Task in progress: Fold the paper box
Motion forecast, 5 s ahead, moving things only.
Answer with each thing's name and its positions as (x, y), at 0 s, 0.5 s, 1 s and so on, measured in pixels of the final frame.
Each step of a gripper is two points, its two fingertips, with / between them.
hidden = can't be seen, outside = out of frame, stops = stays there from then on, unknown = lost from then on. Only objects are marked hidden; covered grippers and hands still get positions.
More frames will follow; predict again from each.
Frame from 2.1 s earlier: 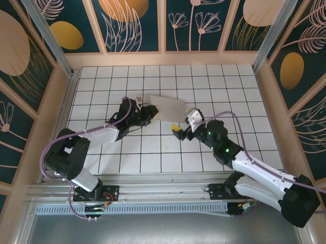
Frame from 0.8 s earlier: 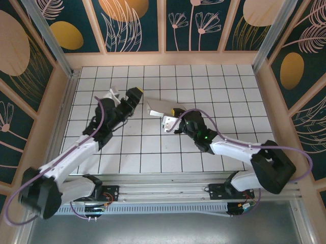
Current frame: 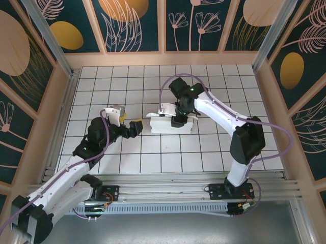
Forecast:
robot's left gripper: (126, 114)/(141, 119) (129, 116)/(144, 121) (135, 112)/(146, 115) (145, 109)/(154, 116) (149, 111)/(155, 120) (150, 107)/(153, 109) (149, 108)/(153, 111) (147, 108)/(150, 109) (150, 109)/(151, 109) stops
robot's right gripper: (173, 125)/(173, 119) (172, 131)/(172, 121) (171, 123)/(172, 119) (172, 122)/(173, 118) (171, 121)/(171, 118) (171, 119)/(171, 116) stops

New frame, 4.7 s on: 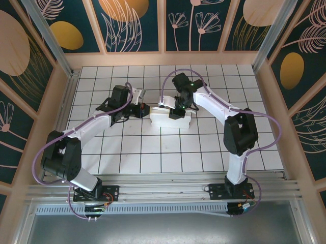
robot's left gripper: (151, 110)/(151, 110) (150, 111)/(150, 111) (148, 112)/(149, 113) (139, 111)/(145, 110) (144, 98)/(149, 97) (146, 105)/(151, 108) (146, 108)/(149, 109) (149, 109)/(149, 109) (149, 109)/(150, 109) (150, 107)/(151, 108) (151, 105)/(152, 106)
robot's right gripper: (170, 117)/(170, 115) (170, 117)/(170, 115) (170, 117)/(170, 114) (169, 116)/(169, 114) (169, 116)/(169, 114) (169, 116)/(169, 114) (169, 116)/(169, 114) (168, 118)/(169, 112) (167, 117)/(170, 108) stops

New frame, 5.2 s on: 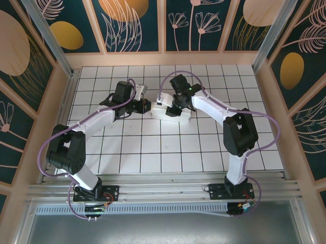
robot's left gripper: (151, 106)/(151, 106) (149, 106)/(152, 106) (144, 100)/(149, 100) (151, 97)/(155, 100) (151, 99)/(154, 100) (145, 97)/(152, 101) (151, 101)/(154, 103) (144, 92)/(151, 99) (147, 94)/(151, 100) (149, 98)/(151, 102) (151, 98)/(152, 100)

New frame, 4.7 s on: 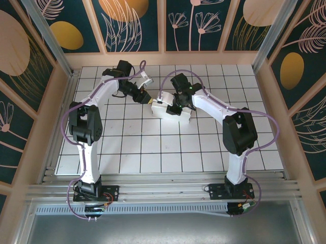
robot's left gripper: (150, 98)/(152, 100) (152, 98)/(152, 99) (152, 99)/(152, 99) (153, 99)/(153, 99) (152, 100)/(152, 100) (152, 102)/(152, 102) (154, 101)/(154, 101) (156, 101)/(156, 101) stops
robot's right gripper: (168, 111)/(168, 109) (168, 111)/(168, 109) (168, 110)/(168, 108) (168, 110)/(169, 108) (168, 110)/(169, 108) (168, 110)/(169, 108) (165, 108)/(168, 101) (161, 103)/(166, 94) (191, 85)/(199, 82) (200, 100)/(206, 99) (193, 104)/(198, 102)

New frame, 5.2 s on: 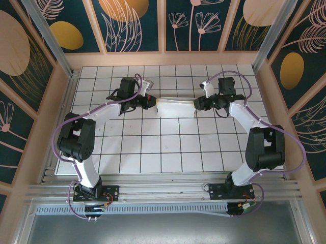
robot's right gripper: (193, 103)/(198, 101) (196, 99)/(198, 98) (195, 100)/(197, 99) (197, 99)/(200, 97) (197, 99)/(199, 98) (197, 97)/(197, 97) (196, 95)/(196, 95) (196, 96)/(197, 96) (197, 97)/(198, 97) (197, 96)/(197, 96) (193, 94)/(193, 94)

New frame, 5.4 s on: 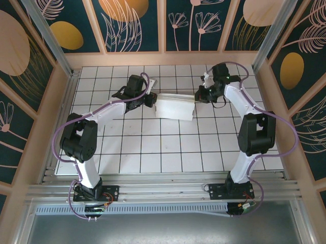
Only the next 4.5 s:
white paper box: (175, 107) (176, 108) (178, 109) (179, 110) (179, 111) (179, 112) (180, 114) (180, 114) (181, 112) (182, 111)
robot's left gripper: (156, 98)/(156, 98) (157, 100)/(157, 100) (159, 102)/(159, 102) (160, 103)/(160, 103) (160, 103)/(160, 103) (160, 103)/(160, 103) (158, 105)/(161, 106) (159, 105)/(160, 106) (161, 103)/(162, 103) (162, 103)/(162, 103)
robot's right gripper: (195, 100)/(195, 100) (195, 103)/(196, 103) (195, 104)/(199, 105) (198, 94)/(204, 95) (191, 95)/(191, 95) (189, 103)/(189, 103) (189, 107)/(189, 107) (189, 104)/(191, 104) (191, 97)/(193, 97) (185, 102)/(188, 102)

